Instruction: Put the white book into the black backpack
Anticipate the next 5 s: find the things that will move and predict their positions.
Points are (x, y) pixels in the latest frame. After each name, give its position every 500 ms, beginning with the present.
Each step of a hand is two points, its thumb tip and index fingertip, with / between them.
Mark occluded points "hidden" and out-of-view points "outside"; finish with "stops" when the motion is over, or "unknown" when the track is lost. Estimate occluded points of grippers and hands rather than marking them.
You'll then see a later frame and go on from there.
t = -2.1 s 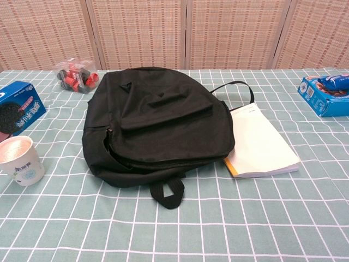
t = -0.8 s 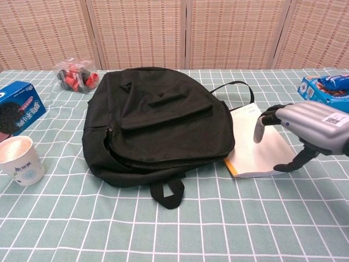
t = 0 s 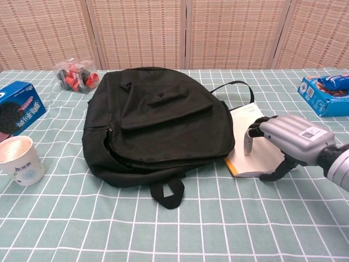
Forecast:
white book with yellow stripe: (252, 141) (251, 136) (245, 127) (243, 110) (268, 95) (300, 71) (327, 46) (346, 41) (348, 43) (348, 44) (342, 47)
left robot hand: outside outside outside outside outside outside (52, 132)/(89, 90) (100, 156)/(134, 119) (126, 163)/(155, 129) (140, 168)/(164, 137) (147, 142)/(164, 120)
right robot hand: (260, 177)/(248, 153) (257, 171)/(248, 152) (254, 150)/(249, 145) (254, 120)/(250, 116) (274, 81)/(270, 76) (314, 35)/(309, 28) (344, 9)/(339, 0) outside outside outside outside

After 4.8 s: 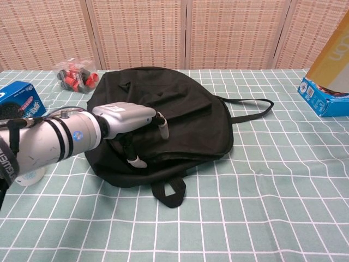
white book with yellow stripe: (348, 44) (331, 53) (308, 64) (258, 81) (203, 90) (164, 107) (168, 129) (171, 132) (173, 126) (175, 118) (177, 113)
black backpack: (156, 127) (156, 124) (155, 120) (155, 115) (155, 115) (155, 116) (154, 117) (154, 116) (154, 114) (154, 110) (155, 106)
left robot hand: (146, 165)/(166, 138) (149, 107)/(162, 93) (149, 64)/(157, 59) (144, 51)/(151, 48) (141, 51)/(149, 48) (139, 54)/(147, 50) (136, 57)/(144, 53) (129, 57)/(138, 53) (124, 54)/(133, 50) (119, 49)/(129, 46) (115, 45)/(125, 42)
right robot hand: outside outside outside (271, 36)/(265, 26) (207, 60)/(199, 53) (160, 88)/(151, 85) (169, 126)/(160, 123) (183, 142)/(176, 140) (185, 142)/(178, 140) (190, 134)/(183, 131) (197, 125)/(191, 123)

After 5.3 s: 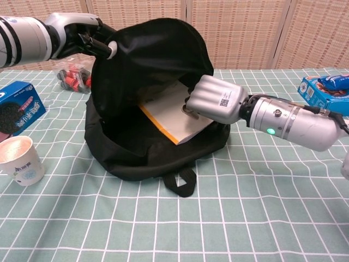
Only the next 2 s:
black backpack: (155, 104) (154, 104) (158, 119) stops
left robot hand: (113, 43)/(123, 39) (104, 45)/(115, 41) (116, 75)/(125, 43) (81, 79)/(96, 38) (17, 91)/(36, 46)
right robot hand: (202, 120)/(196, 117) (209, 121)/(169, 96) (253, 99)/(213, 66) (306, 91)/(271, 51) outside

